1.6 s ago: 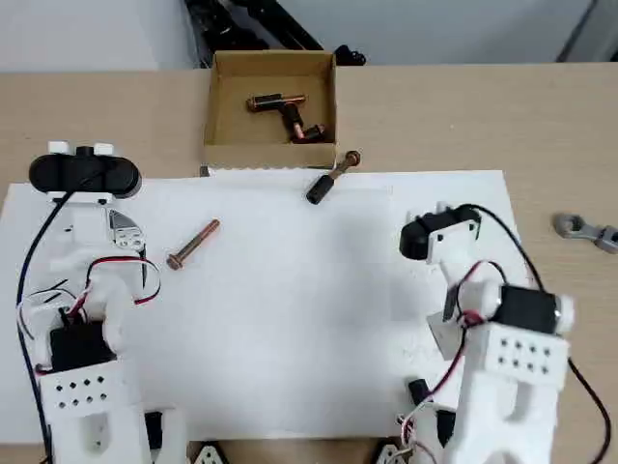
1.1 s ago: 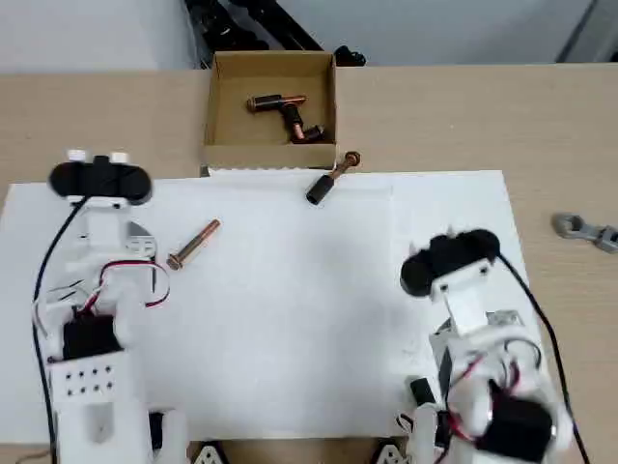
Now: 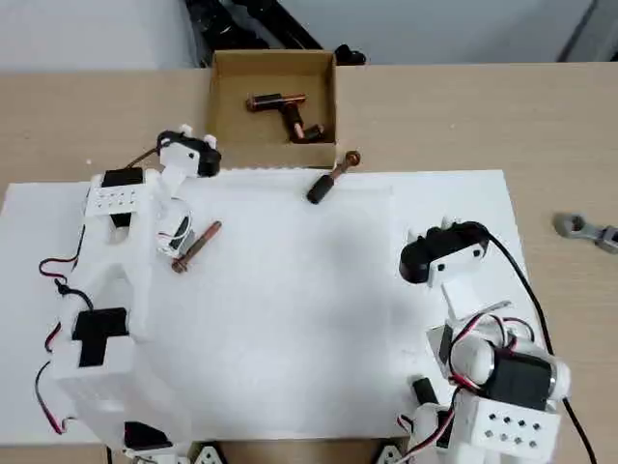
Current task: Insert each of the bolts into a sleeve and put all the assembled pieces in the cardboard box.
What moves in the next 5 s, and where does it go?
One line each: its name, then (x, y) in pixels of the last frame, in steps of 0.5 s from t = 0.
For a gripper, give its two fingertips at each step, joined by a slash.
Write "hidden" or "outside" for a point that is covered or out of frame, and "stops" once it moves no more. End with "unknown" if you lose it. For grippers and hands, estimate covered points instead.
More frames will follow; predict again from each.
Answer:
long copper bolt: (196, 246) (199, 248) (200, 249) (197, 247) (186, 258) (174, 274) (169, 286) stops
white paper sheet: (245, 313) (245, 313) (243, 312) (238, 308) stops
left gripper: (171, 248)/(182, 255) (182, 248)/(194, 257) (187, 248)/(199, 258) (183, 248)/(196, 257) (173, 255)/(178, 267) (162, 268)/(164, 281) (145, 276)/(151, 288) (123, 275)/(143, 275) (115, 279)/(149, 263) (129, 289)/(164, 265) (142, 300)/(179, 267)

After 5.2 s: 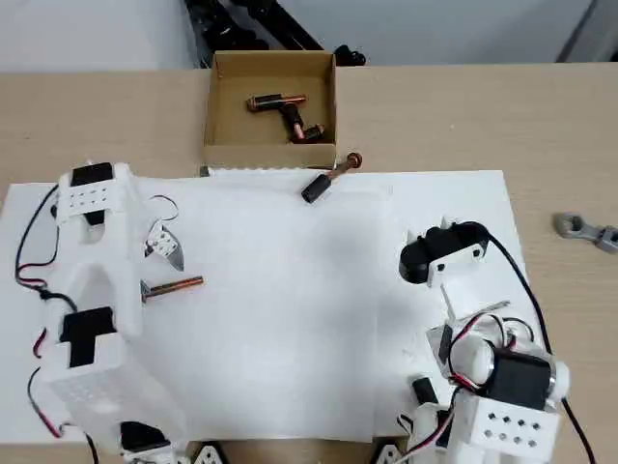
long copper bolt: (168, 288) (168, 288) (168, 288) (166, 288) (158, 288) (149, 288) (146, 253) (136, 215) (120, 191) (105, 166) (104, 164)
black sleeve: (316, 188) (316, 188) (316, 188) (314, 188) (306, 183) (298, 179) (295, 178) (295, 179) (295, 179) (295, 179) hidden
white paper sheet: (236, 308) (236, 308) (236, 308) (234, 309) (228, 311) (222, 312) stops
left gripper: (145, 303)/(182, 272) (149, 300)/(185, 271) (152, 296)/(188, 268) (153, 288)/(188, 262) (149, 290)/(174, 273) (145, 292)/(160, 284) (143, 255)/(156, 250) (131, 215)/(146, 210) (114, 190)/(129, 185) (96, 165)/(113, 161) (95, 163)/(112, 158)
right gripper: (441, 328)/(455, 322) (441, 328)/(455, 322) (441, 328)/(455, 322) (440, 329)/(454, 323) (440, 329)/(454, 323) (440, 329)/(454, 323) (443, 327)/(457, 321) (431, 309)/(445, 304) (408, 282)/(423, 276) (384, 255)/(401, 249) (355, 233)/(370, 221)

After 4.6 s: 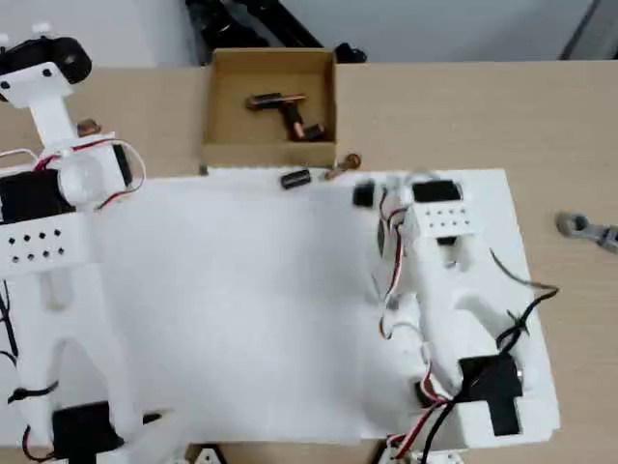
long copper bolt: (101, 161) (105, 164) (108, 167) (110, 169) (110, 169) (110, 169) (112, 174) (113, 175) (113, 175) (114, 175) (109, 159)
white paper sheet: (220, 312) (220, 312) (220, 312) (220, 312) (220, 312) (220, 311) (220, 310) (220, 310) (230, 314) (236, 316) (235, 315)
left gripper: (93, 160)/(109, 156) (96, 164)/(112, 159) (99, 167)/(116, 162) (101, 169)/(118, 164) (101, 169)/(118, 164) (101, 169)/(118, 164) (104, 174)/(120, 169) (104, 175)/(121, 170) (104, 175)/(121, 170) (105, 175)/(121, 170) (101, 161)/(117, 155)
right gripper: (380, 249)/(397, 244) (348, 229)/(363, 215) (317, 208)/(329, 187) (295, 197)/(305, 172) (286, 204)/(300, 175) (292, 191)/(302, 169) (291, 192)/(301, 171) (292, 190)/(300, 171) (303, 189)/(312, 172) (308, 184)/(320, 169) (319, 162)/(336, 151)

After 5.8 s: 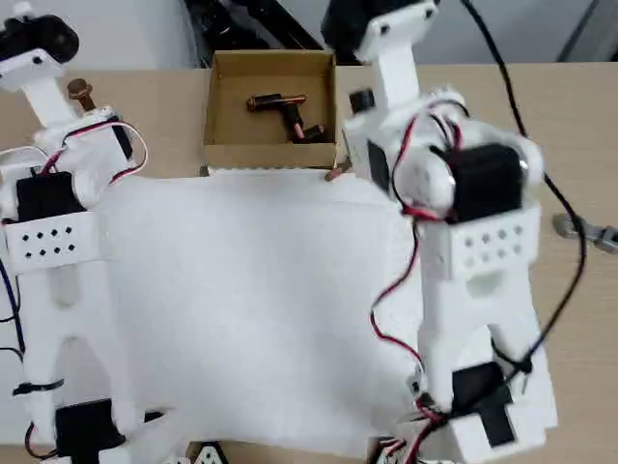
long copper bolt: (97, 122) (99, 119) (101, 124) (102, 136) (95, 143) (92, 144) (91, 144) (91, 144) (91, 144) (91, 144) (97, 142)
black sleeve: (364, 107) (364, 143) hidden hidden hidden hidden hidden hidden hidden hidden (369, 191)
left gripper: (90, 127)/(106, 119) (92, 123)/(109, 117) (94, 128)/(110, 121) (94, 139)/(110, 132) (88, 144)/(104, 138) (84, 145)/(101, 139) (83, 146)/(99, 139) (83, 146)/(99, 139) (83, 146)/(99, 139) (83, 146)/(99, 139) (89, 144)/(106, 137)
right gripper: (353, 118)/(377, 112) (345, 187)/(367, 179) (333, 242)/(351, 235) (329, 258)/(347, 249) (326, 253)/(344, 245) (318, 241)/(336, 235) (311, 238)/(329, 233) (311, 240)/(330, 236) (313, 242)/(331, 238) (314, 228)/(333, 223) (338, 202)/(361, 196)

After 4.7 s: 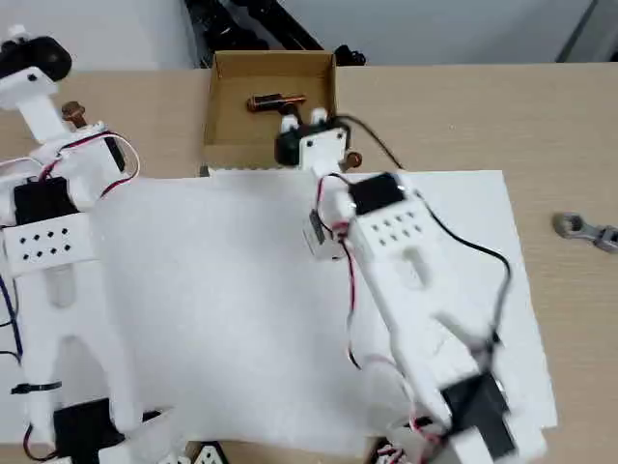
long copper bolt: (91, 144) (101, 140) (169, 99) (183, 111) (198, 124) (212, 137) (236, 146) (249, 153) (247, 156) (256, 160) (267, 179)
black sleeve: hidden (369, 191) hidden hidden hidden (274, 206) stops
left gripper: (83, 146)/(99, 139) (94, 142)/(110, 135) (161, 103)/(179, 99) (176, 115)/(194, 111) (191, 127)/(210, 122) (206, 138)/(226, 134) (229, 149)/(249, 147) (242, 158)/(261, 157) (239, 161)/(260, 161) (250, 167)/(270, 167) (257, 174)/(285, 174)
right gripper: (315, 213)/(334, 208) (353, 194)/(380, 188) (306, 217)/(329, 206) (291, 214)/(315, 203) (275, 212)/(300, 199) (260, 210)/(286, 196) stops

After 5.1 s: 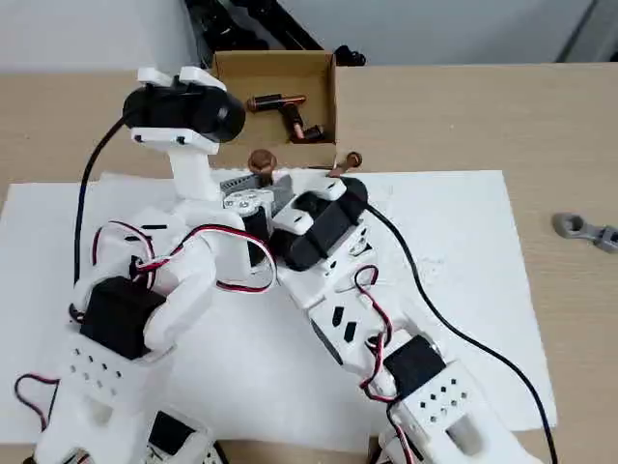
long copper bolt: (268, 184) (271, 194) (270, 195) (289, 202) hidden hidden hidden hidden hidden (321, 129) (321, 129)
black sleeve: (276, 205) (275, 204) (274, 203) (288, 198) hidden hidden hidden hidden hidden (322, 130) (322, 130)
assembled bolt and sleeve: (293, 119) (293, 119) (293, 119) (293, 119) (293, 119) (293, 119) (291, 119) (285, 122) (280, 124) stops
left gripper: (259, 176)/(288, 176) (260, 187)/(294, 195) (254, 188)/(296, 196) (230, 191)/(288, 210) (171, 208)/(215, 216) (112, 224)/(142, 222) (96, 236)/(118, 231) (100, 236)/(120, 231) (103, 229)/(122, 224) (130, 240)/(146, 238) (182, 276)/(195, 277)
right gripper: (263, 208)/(288, 194) (262, 208)/(287, 194) (262, 207)/(287, 193) (273, 199)/(298, 184) (285, 165)/(308, 153) (297, 131)/(317, 123) (295, 119)/(320, 111) (295, 119)/(328, 110) (311, 111)/(347, 102) (368, 161)/(407, 157) (405, 262)/(421, 260)

